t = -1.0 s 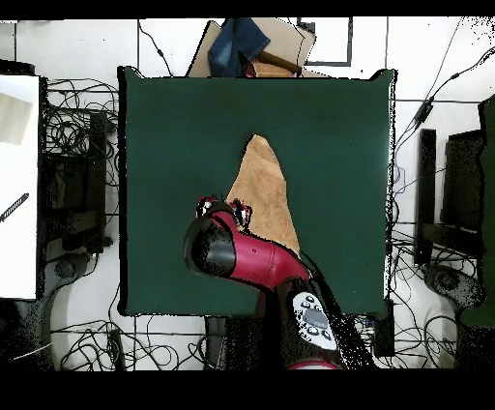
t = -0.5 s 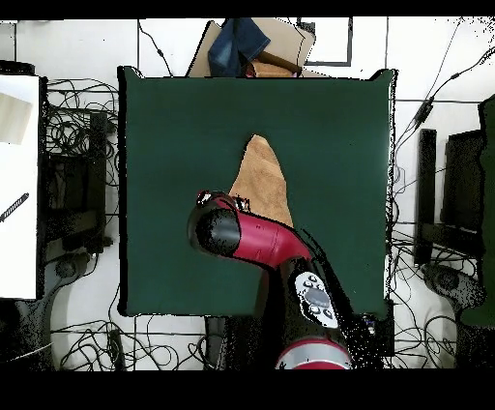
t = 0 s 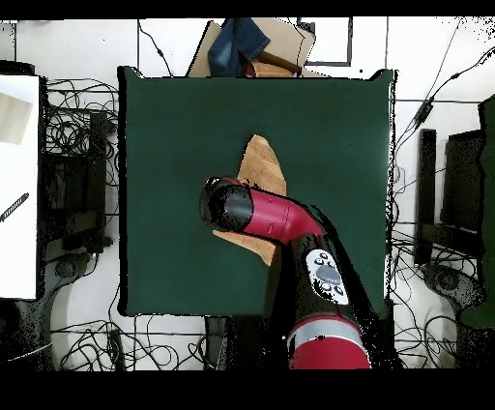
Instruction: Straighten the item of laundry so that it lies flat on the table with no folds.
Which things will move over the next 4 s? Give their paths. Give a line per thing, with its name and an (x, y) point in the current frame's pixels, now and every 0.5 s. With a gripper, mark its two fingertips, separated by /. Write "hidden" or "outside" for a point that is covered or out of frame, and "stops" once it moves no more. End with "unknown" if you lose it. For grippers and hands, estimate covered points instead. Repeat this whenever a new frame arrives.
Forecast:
gripper: (223, 183)/(238, 185) (237, 175)/(253, 178) (241, 188)/(257, 190) (237, 194)/(252, 196) (234, 187)/(249, 188) (237, 196)/(251, 198) (236, 204)/(250, 205) (232, 199)/(246, 200) (233, 194)/(239, 194)

